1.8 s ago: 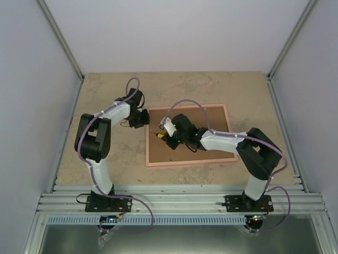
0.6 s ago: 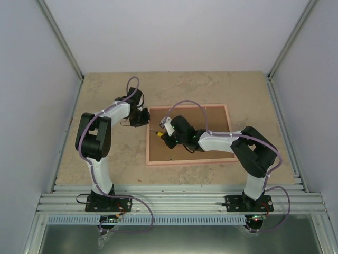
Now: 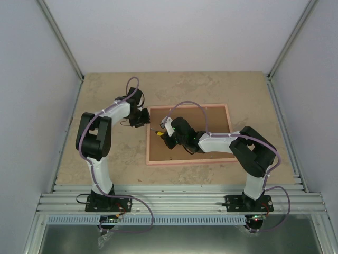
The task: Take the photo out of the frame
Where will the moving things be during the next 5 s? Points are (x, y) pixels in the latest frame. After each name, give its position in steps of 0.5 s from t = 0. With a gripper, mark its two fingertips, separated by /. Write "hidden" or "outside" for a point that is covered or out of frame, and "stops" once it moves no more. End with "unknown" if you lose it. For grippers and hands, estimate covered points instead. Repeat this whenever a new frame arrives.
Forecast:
yellow-handled screwdriver: (160, 134) (160, 134) (161, 133) (163, 129) (162, 131) (161, 134) (161, 134) (160, 133) (163, 133) (173, 125) (185, 123)
robot's left gripper: (144, 125)/(149, 123) (144, 124)/(150, 122) (147, 123)/(150, 122) (147, 124)/(150, 122) (147, 124)/(150, 122) (147, 124)/(150, 122) (147, 124)/(150, 122) (147, 124)/(150, 122) (147, 124)/(150, 122) (146, 127)/(149, 126) (148, 143)/(153, 141)
robot's right gripper: (162, 136)/(164, 134) (162, 137)/(164, 134) (162, 136)/(165, 134) (163, 132)/(165, 130) (164, 133)/(166, 131) (162, 137)/(165, 135) (162, 137)/(164, 135) (162, 135)/(164, 133) (164, 136)/(167, 134) (176, 126)/(179, 124) (186, 126)/(189, 125)

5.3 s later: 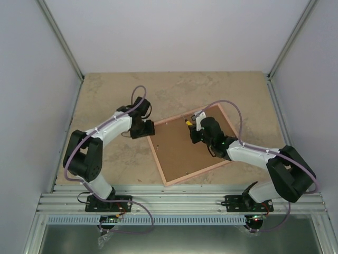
pink wooden picture frame: (193, 142) (193, 142) (194, 141) (194, 136) (193, 131) (192, 127) (192, 127) (191, 127) (189, 125) stops
yellow-handled screwdriver: (189, 123) (191, 124) (191, 125) (189, 126) (181, 130) (171, 136) (169, 138) (169, 136) (170, 135) (168, 138) (167, 138)
robot's left gripper: (141, 136)/(153, 134) (148, 121)/(162, 123) (153, 122)/(163, 124) (152, 128)/(158, 129) (152, 138)/(157, 138) (152, 140)/(157, 139) (152, 139)/(156, 139) stops
robot's right gripper: (189, 126)/(192, 125) (191, 128)/(195, 126) (192, 128)/(195, 127) (191, 129)/(194, 127) (180, 131)/(183, 129) (172, 138)/(175, 136) (171, 140)/(173, 138) (171, 139)/(173, 137) (175, 135)/(178, 133) (169, 142)/(171, 140) (168, 140)/(171, 138)

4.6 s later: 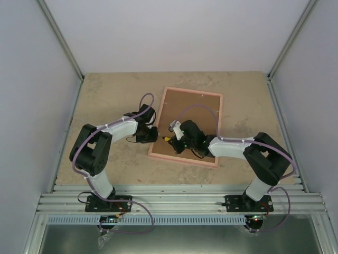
pink wooden picture frame: (189, 125) (189, 125) (189, 125) (188, 124) (187, 124) (187, 124) (187, 124) (186, 123) (181, 122) stops

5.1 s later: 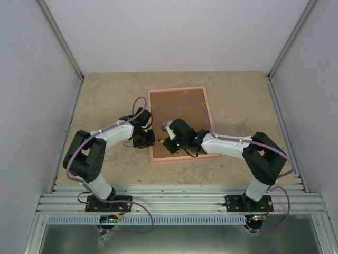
pink wooden picture frame: (181, 122) (180, 123) (178, 124) (178, 125) (178, 125) (177, 126) (180, 134) (181, 137) stops
yellow-handled screwdriver: (163, 141) (166, 136) (169, 132) (174, 129) (174, 127) (173, 126) (165, 126) (162, 127) (161, 125) (162, 123) (169, 120)
robot's left gripper: (150, 145)/(153, 145) (151, 144)/(154, 144) (148, 149)/(152, 148) (137, 132)/(147, 128) (141, 118)/(149, 115) (145, 118)/(147, 118) (146, 125)/(149, 125) (149, 127)/(151, 126) stops
robot's right gripper: (164, 143)/(167, 142) (166, 142)/(169, 140) (168, 135)/(171, 134) (176, 132)/(179, 130) (176, 129)/(179, 127) (175, 129)/(178, 127) (167, 127)/(170, 126) (163, 129)/(166, 128) (162, 127)/(165, 125) (163, 125)/(165, 123) (168, 124)/(171, 123)

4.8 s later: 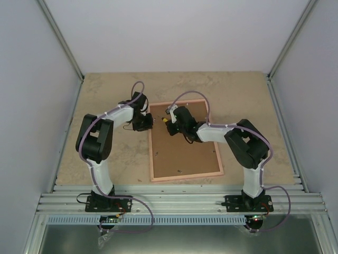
pink wooden picture frame: (182, 138) (182, 138) (180, 136) (180, 136) (180, 136) (180, 136) (180, 136) (187, 129) (190, 131) (193, 132) (193, 133)
yellow-handled screwdriver: (165, 121) (177, 118) (184, 120) (186, 119) (188, 118) (189, 117) (189, 118) (188, 120) (185, 121) (177, 126) (170, 131)
robot's left gripper: (149, 129)/(152, 128) (147, 135)/(149, 133) (146, 146)/(148, 143) (141, 136)/(149, 128) (137, 111)/(153, 108) (143, 110)/(157, 112) (147, 110)/(155, 111) (149, 113)/(153, 113) (148, 127)/(151, 126) (151, 136)/(154, 135) (149, 138)/(155, 136)
robot's right gripper: (167, 123)/(169, 122) (178, 120)/(181, 119) (185, 122)/(188, 121) (187, 122)/(190, 121) (191, 120)/(194, 119) (190, 120)/(193, 119) (190, 122)/(193, 120) (189, 122)/(192, 121) (186, 124)/(189, 122) (178, 128)/(181, 126) (171, 134)/(174, 132)

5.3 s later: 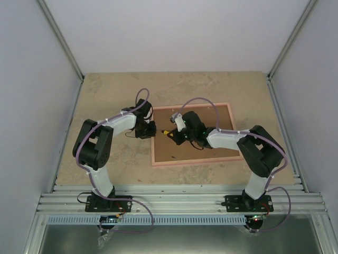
pink wooden picture frame: (193, 133) (193, 133) (193, 133) (193, 133) (193, 133) (190, 133) (187, 134) (187, 134) (187, 134) (187, 133) (187, 129)
yellow-handled screwdriver: (166, 133) (165, 131) (164, 129) (166, 128) (173, 125) (184, 120) (188, 119) stops
robot's left gripper: (151, 137)/(155, 136) (152, 136)/(154, 136) (152, 137)/(155, 136) (152, 137)/(155, 136) (151, 137)/(154, 136) (149, 143)/(152, 142) (144, 142)/(151, 139) (141, 111)/(155, 112) (146, 111)/(160, 115) (148, 114)/(159, 116) (149, 117)/(155, 119)
robot's right gripper: (168, 135)/(170, 133) (166, 133)/(169, 132) (166, 131)/(168, 130) (167, 130)/(169, 128) (172, 129)/(175, 127) (187, 123)/(190, 122) (190, 122)/(193, 121) stops

